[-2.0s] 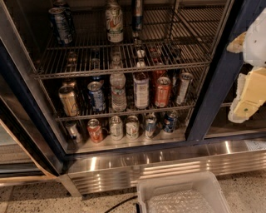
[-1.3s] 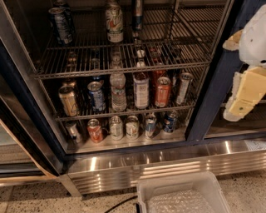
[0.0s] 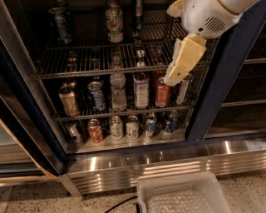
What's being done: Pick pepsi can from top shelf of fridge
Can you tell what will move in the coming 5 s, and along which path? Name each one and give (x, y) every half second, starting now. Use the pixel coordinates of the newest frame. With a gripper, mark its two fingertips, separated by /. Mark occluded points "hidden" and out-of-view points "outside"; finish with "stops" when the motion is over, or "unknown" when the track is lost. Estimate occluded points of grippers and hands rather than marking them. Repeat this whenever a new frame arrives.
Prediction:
robot gripper: (167, 83)/(168, 12) (146, 86)/(155, 17) (120, 91)/(135, 26) (110, 76)/(131, 11) (106, 70)/(129, 7) (96, 66)/(122, 9) (89, 63)/(116, 12) (80, 56)/(104, 6) (71, 54)/(96, 5) (62, 53)/(89, 6) (53, 52)/(83, 8)

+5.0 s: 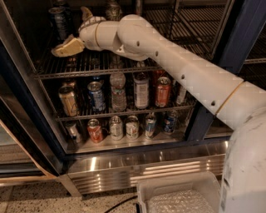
robot gripper: (53, 52)/(83, 8) (49, 49)/(83, 10) (48, 50)/(82, 11) (46, 50)/(81, 14) (47, 47)/(82, 12) (44, 43)/(80, 8) (44, 42)/(80, 9) (44, 39)/(77, 9) (45, 38)/(76, 10) (46, 35)/(72, 11) (46, 32)/(69, 12)

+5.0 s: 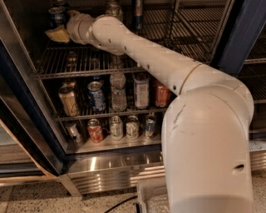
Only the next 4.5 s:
blue Pepsi can: (61, 26) (60, 26) (59, 26) (57, 26) (57, 26) (56, 25) (54, 21) (52, 19) (58, 22) (72, 30)
robot gripper: (46, 32)/(69, 12) (45, 31)/(67, 12) (46, 29)/(65, 12) (45, 29)/(63, 14) (45, 29)/(63, 14) (45, 28)/(63, 12) (41, 23)/(60, 7) (37, 21)/(58, 3) (42, 23)/(64, 4) (56, 31)/(80, 14)

